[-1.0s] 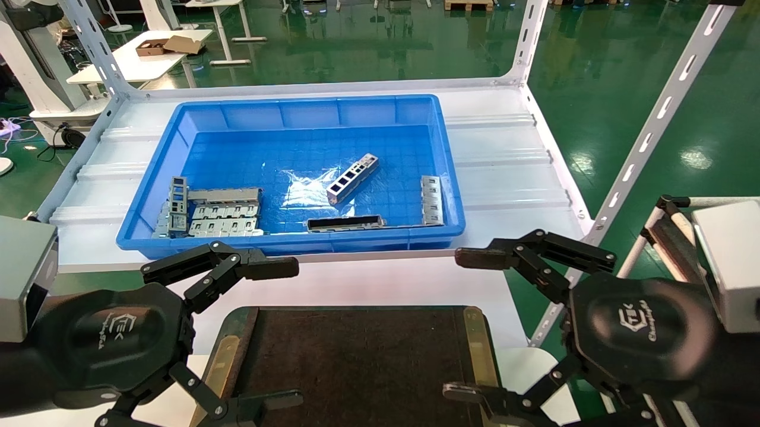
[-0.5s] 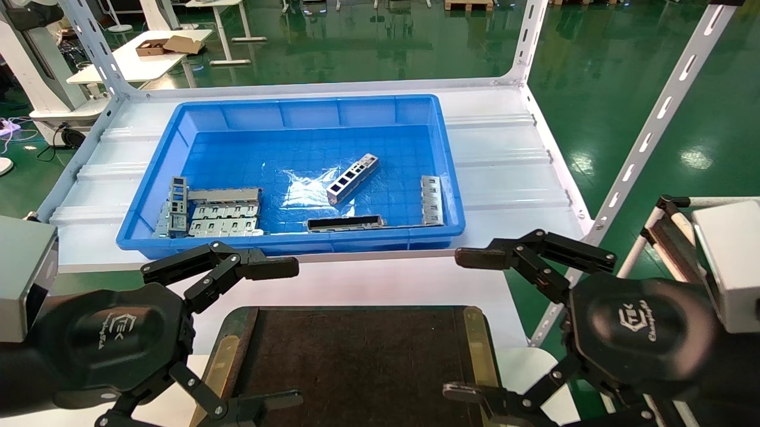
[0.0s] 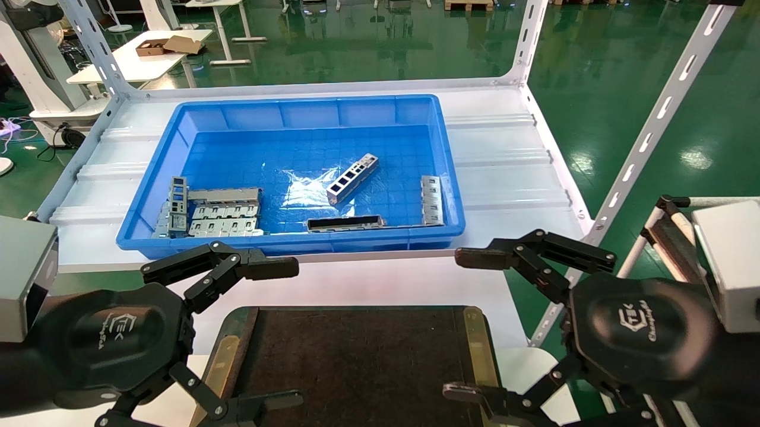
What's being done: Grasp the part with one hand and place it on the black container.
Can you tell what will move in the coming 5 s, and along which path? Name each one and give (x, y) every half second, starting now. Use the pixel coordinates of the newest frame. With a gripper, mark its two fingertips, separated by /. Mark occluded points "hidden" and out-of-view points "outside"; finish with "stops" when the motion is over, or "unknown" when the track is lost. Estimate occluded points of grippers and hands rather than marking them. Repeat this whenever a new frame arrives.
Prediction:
silver perforated metal bracket: (353, 178) (353, 178) (353, 178) (353, 178) (353, 178) (353, 178) (353, 178) (360, 172) (377, 136) (399, 174) (432, 308)
robot's left gripper: (285, 382)/(284, 277) (314, 300)/(298, 222) (342, 189)/(312, 146) (357, 166)/(325, 137) (360, 185)/(329, 158) (352, 192)/(323, 169) (350, 196)/(330, 180) (350, 184)/(341, 177) (367, 154)/(359, 149) (383, 196)/(377, 188) (391, 330)/(387, 318)
robot's right gripper: (456, 392)/(456, 256) (456, 392)/(456, 256) (456, 392)/(456, 256) (456, 392)/(456, 256) (456, 392)/(456, 256) (451, 385)/(452, 260) (438, 359)/(440, 277) (430, 329)/(431, 300) (430, 318)/(430, 311) stops

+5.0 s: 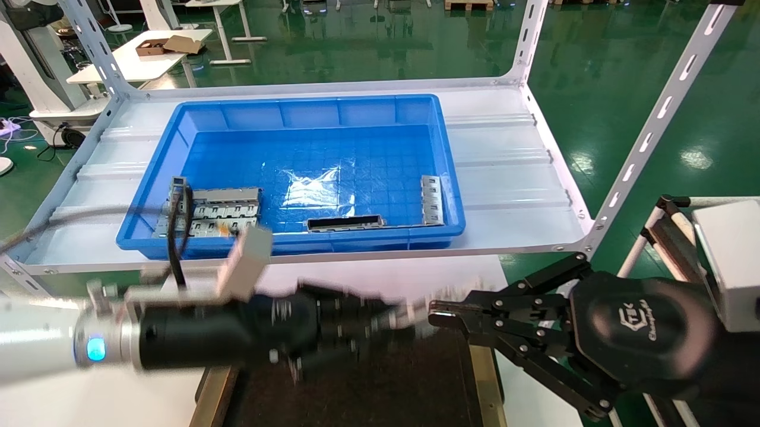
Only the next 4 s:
silver perforated metal bracket: (432, 308) (392, 381) (365, 345) (370, 339) (366, 348) (364, 351) (368, 356) stops
robot's left gripper: (391, 330)/(387, 318) (373, 393)/(366, 384) (363, 365)/(355, 363) (369, 358)/(361, 358) (364, 367)/(356, 367) (365, 366)/(356, 367) (373, 358)/(357, 358) (376, 375)/(346, 361) (334, 397)/(305, 362)
robot's right gripper: (430, 318)/(430, 311) (429, 318)/(430, 311) (429, 318)/(430, 311) (429, 318)/(430, 311) (429, 318)/(430, 311) (429, 318)/(430, 311) (430, 331)/(432, 299) (439, 361)/(441, 275) (452, 386)/(452, 260)

